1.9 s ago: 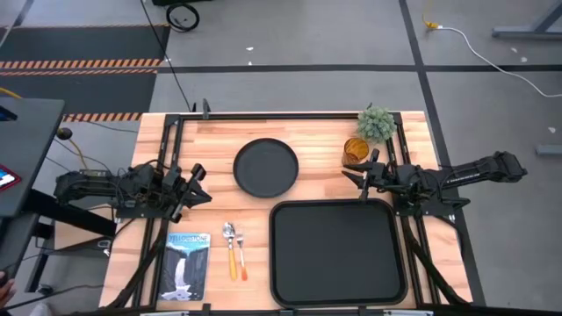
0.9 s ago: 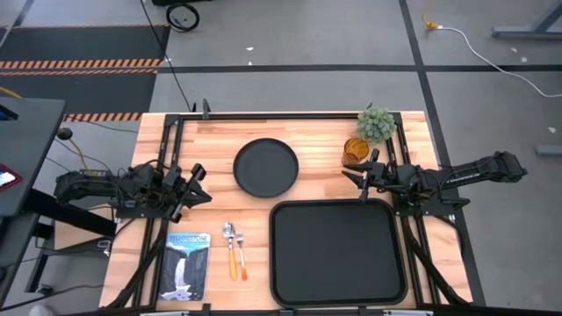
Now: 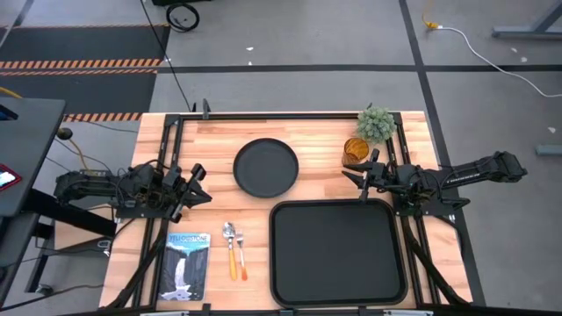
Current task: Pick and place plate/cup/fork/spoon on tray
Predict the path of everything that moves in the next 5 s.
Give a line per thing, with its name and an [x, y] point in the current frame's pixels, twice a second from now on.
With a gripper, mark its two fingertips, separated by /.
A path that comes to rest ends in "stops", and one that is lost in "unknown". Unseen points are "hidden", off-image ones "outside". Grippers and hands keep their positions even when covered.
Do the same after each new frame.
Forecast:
robot's left gripper: [212, 198]/[211, 200] [212, 198]/[211, 200] [213, 190]/[212, 192] [213, 177]/[213, 178] [213, 162]/[212, 163] [219, 163]/[219, 165] [227, 163]/[227, 164] [240, 149]/[240, 150] [254, 140]/[255, 141] [277, 140]/[277, 141] [300, 144]/[300, 145]
robot's right gripper: [342, 171]/[344, 166] [342, 171]/[344, 166] [342, 171]/[344, 166] [343, 169]/[344, 164] [347, 164]/[348, 159] [346, 165]/[347, 161] [347, 164]/[347, 160] [347, 163]/[347, 159] [346, 167]/[347, 162] [348, 159]/[349, 154] [360, 137]/[365, 134]

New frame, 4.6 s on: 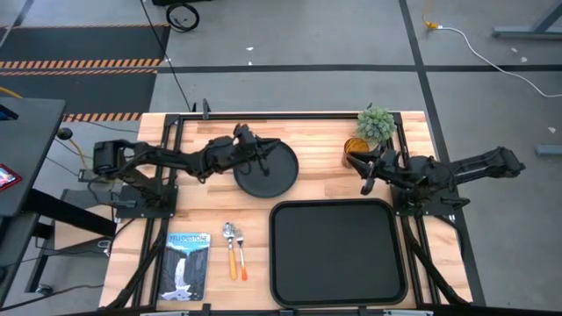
amber cup: [355, 153] [355, 153] [355, 153] [355, 153] [355, 153] [355, 153] [353, 153] [346, 157] [336, 162] stops
robot's left gripper: [281, 140]/[281, 141] [303, 145]/[303, 146] [313, 151]/[313, 152] [314, 145]/[314, 146] [315, 148]/[315, 149] [314, 153]/[316, 157] [309, 157]/[310, 161] [307, 157]/[309, 162] [320, 162]/[320, 167] [322, 167]/[323, 176] [328, 168]/[327, 178]
robot's right gripper: [347, 157]/[349, 152] [364, 135]/[368, 132] [367, 130]/[371, 128] [365, 128]/[370, 126] [364, 134]/[368, 133] [364, 140]/[368, 138] [370, 144]/[373, 142] [360, 148]/[362, 146] [346, 158]/[348, 156] [353, 158]/[355, 156] [362, 144]/[363, 143]

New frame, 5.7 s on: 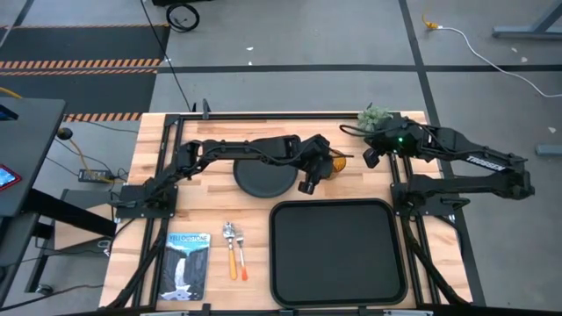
amber cup: [333, 164] [332, 164] [331, 163] [334, 173] [340, 189] [345, 205] [348, 216] stops
robot's left gripper: [330, 167]/[327, 177] [329, 165]/[325, 174] [327, 167]/[324, 176] [327, 170]/[326, 173] [330, 171]/[330, 172] [340, 204]/[340, 205] [348, 228]/[348, 228] [346, 227]/[346, 228] [345, 228]/[344, 229] [343, 228]/[342, 230] [349, 226]/[344, 235]

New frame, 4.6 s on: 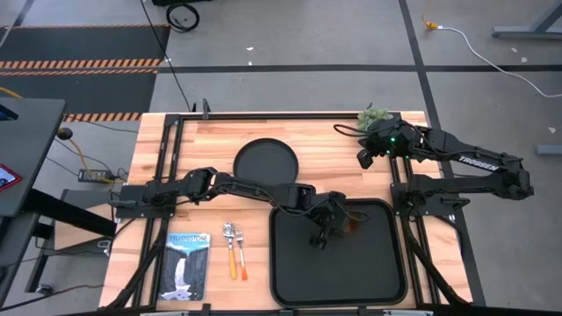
amber cup: [348, 220] [348, 220] [348, 220] [349, 221] [355, 220] [364, 218] [368, 217] stops
robot's left gripper: [344, 227]/[342, 231] [344, 225]/[340, 235] [326, 222]/[324, 230] [331, 227]/[329, 234] [342, 224]/[340, 231] [347, 224]/[345, 230] [354, 223]/[352, 230] [357, 217]/[356, 224] [342, 218]/[341, 222] [322, 219]/[322, 219] [293, 233]/[293, 233]
robot's right gripper: [357, 143]/[358, 142] [358, 143]/[358, 142] [358, 143]/[358, 142] [358, 141]/[358, 140] [357, 140]/[358, 140] [357, 141]/[357, 141] [356, 141]/[357, 141] [356, 142]/[356, 141] [348, 165]/[348, 164] [348, 185]/[349, 185] [347, 205]/[347, 204]

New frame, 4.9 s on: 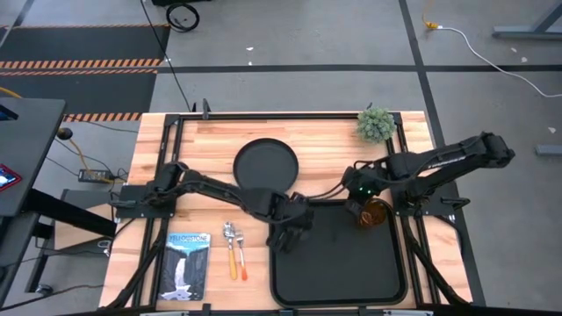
amber cup: [371, 215] [372, 215] [375, 216] [379, 217] stops
robot's left gripper: [298, 228]/[298, 228] [282, 259]/[281, 259] [280, 269]/[280, 269] [278, 268]/[277, 268] [275, 259]/[274, 260] [259, 224]/[259, 225] [253, 191]/[253, 191] [244, 166]/[244, 166] [230, 146]/[237, 150] [234, 155]/[242, 159] [238, 161]/[241, 164]
robot's right gripper: [348, 201]/[348, 201] [349, 210]/[349, 209] [352, 218]/[352, 218] [360, 223]/[360, 223] [361, 226]/[361, 225] [343, 204]/[343, 204] [331, 190]/[331, 190] [331, 184]/[331, 184] [333, 184]/[333, 184] [334, 178]/[334, 178] [334, 178]/[334, 178]

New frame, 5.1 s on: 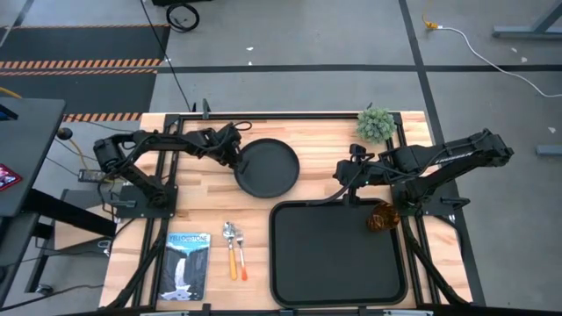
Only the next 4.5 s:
round black plate: [267, 168] [272, 173] [277, 179] [290, 198] [307, 228] [324, 248] [337, 256] [341, 258] stops
robot's left gripper: [238, 162]/[241, 163] [242, 157]/[242, 157] [251, 147]/[251, 147] [268, 168]/[269, 168] [291, 197]/[291, 197] [312, 215]/[312, 215] [324, 222]/[324, 223] [330, 224]/[330, 224] [326, 223]/[328, 230] [303, 245]/[302, 252]
robot's right gripper: [334, 178]/[334, 178] [334, 178]/[334, 178] [336, 171]/[336, 171] [338, 157]/[338, 157] [343, 148]/[343, 148] [347, 145]/[347, 145] stops

